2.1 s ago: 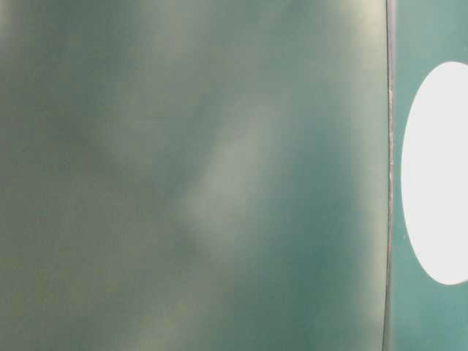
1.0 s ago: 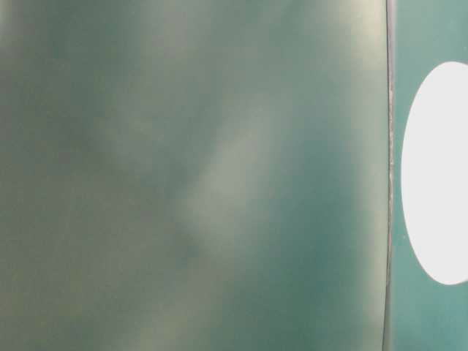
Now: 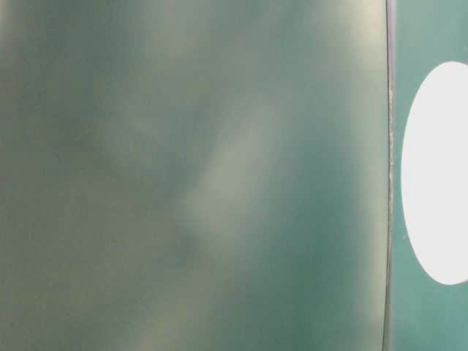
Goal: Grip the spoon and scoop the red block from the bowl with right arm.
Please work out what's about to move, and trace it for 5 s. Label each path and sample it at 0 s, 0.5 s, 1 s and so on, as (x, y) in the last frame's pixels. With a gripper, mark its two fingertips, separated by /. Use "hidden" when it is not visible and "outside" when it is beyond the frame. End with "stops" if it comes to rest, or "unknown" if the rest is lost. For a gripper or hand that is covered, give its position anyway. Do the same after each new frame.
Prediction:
red plastic spoon: hidden hidden hidden hidden hidden hidden hidden hidden (361, 117) (317, 137) (299, 135)
black robot gripper: outside outside outside outside outside outside outside outside (318, 52)/(310, 58) (296, 58)/(289, 64) (265, 66)/(260, 73)

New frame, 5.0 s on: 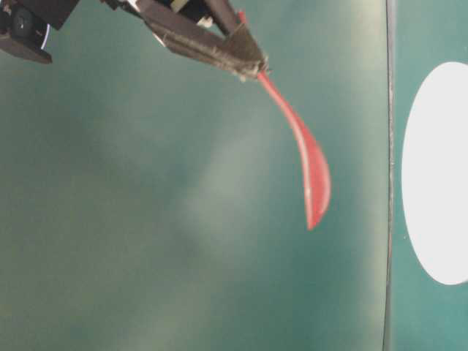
red plastic spoon: (298, 135) (331, 94) (321, 102) (353, 106) (392, 105) (421, 102) (441, 102) (449, 115) (440, 145) (429, 173) (426, 183)
small red-orange block: hidden hidden hidden hidden hidden hidden hidden hidden (467, 241) (460, 255) (453, 253)
black robot gripper: (263, 67)/(258, 74) (283, 24)/(277, 35) (275, 38)/(270, 48) (304, 57)/(300, 65) (338, 64)/(335, 71) (369, 65)/(365, 73) (393, 69)/(390, 77) (404, 83)/(400, 89) (396, 108)/(393, 114) (385, 133)/(381, 139) (381, 140)/(377, 146)

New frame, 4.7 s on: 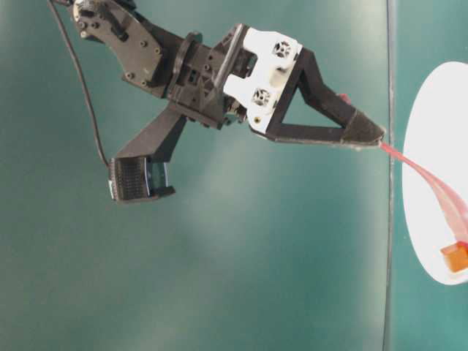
red plastic spoon: (428, 178) (425, 186) (420, 173) (405, 150) (409, 141) (420, 135) (423, 132) (398, 131) (366, 131) (334, 130) (329, 129)
small red-orange block: (456, 257) (452, 250) (445, 241) (423, 213) (420, 198) (427, 192) (428, 189) (402, 188) (368, 187) (335, 187) (330, 185)
black robot gripper: (383, 137)/(379, 143) (380, 141)/(376, 148) (377, 127)/(373, 134) (365, 100)/(361, 106) (374, 84)/(369, 90) (392, 76)/(387, 82) (397, 74)/(392, 79) (372, 71)/(367, 77) (340, 69)/(335, 75) (309, 67)/(303, 73) (304, 66)/(298, 72)

